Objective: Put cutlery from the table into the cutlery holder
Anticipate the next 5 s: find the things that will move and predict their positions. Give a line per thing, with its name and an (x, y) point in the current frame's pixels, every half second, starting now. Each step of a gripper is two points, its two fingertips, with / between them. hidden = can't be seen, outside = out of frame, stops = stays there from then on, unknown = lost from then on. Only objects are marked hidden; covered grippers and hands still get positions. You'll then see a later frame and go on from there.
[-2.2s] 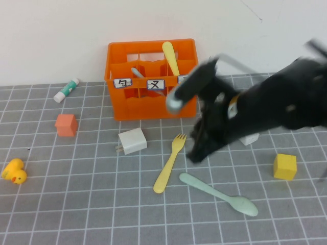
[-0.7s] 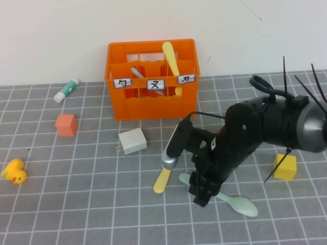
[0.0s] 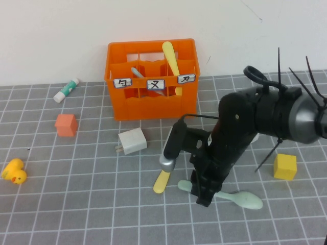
pale green spoon: (223, 195) (196, 142) (169, 89) (151, 63) (135, 45) (121, 34) (119, 59) (119, 75) stops
robot's right gripper: (195, 192)/(197, 184) (185, 164)/(187, 156) (149, 81)/(154, 74) outside outside (118, 10)/(126, 7) (105, 39)/(121, 32) outside outside outside outside

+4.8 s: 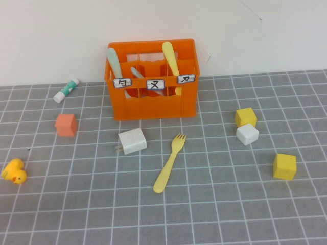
yellow fork: (170, 163) (170, 163) (170, 163) (170, 163) (170, 163) (170, 163) (170, 163) (173, 164) (188, 175) (194, 178) (197, 181)
robot's right gripper: outside outside outside (317, 84)/(317, 84) (218, 158)/(218, 158) (175, 164)/(175, 164) (165, 178)/(154, 164) (172, 177)/(162, 165) (191, 187)/(183, 178) (202, 184)/(193, 177) (200, 192)/(190, 185)

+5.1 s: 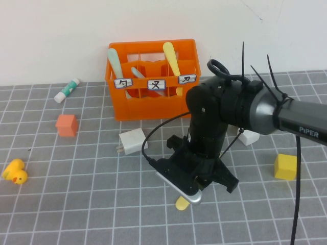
yellow fork: (198, 181) (175, 133) (152, 86) (128, 38) (133, 33) (138, 32) (144, 36) (154, 69) (160, 83) stops
robot's right gripper: (199, 192)/(190, 185) (187, 198)/(181, 192) (138, 153)/(135, 145) (120, 33)/(123, 26) outside (129, 28)/(134, 22) (137, 31)/(141, 26) (133, 51)/(145, 40) (122, 28)/(126, 23) outside (309, 31)/(309, 31)

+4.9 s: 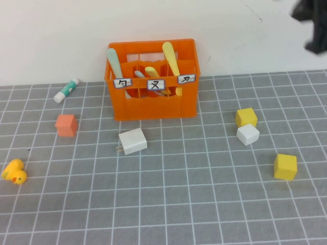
robot's right gripper: (299, 15)/(299, 15) outside outside outside outside outside outside outside outside stops

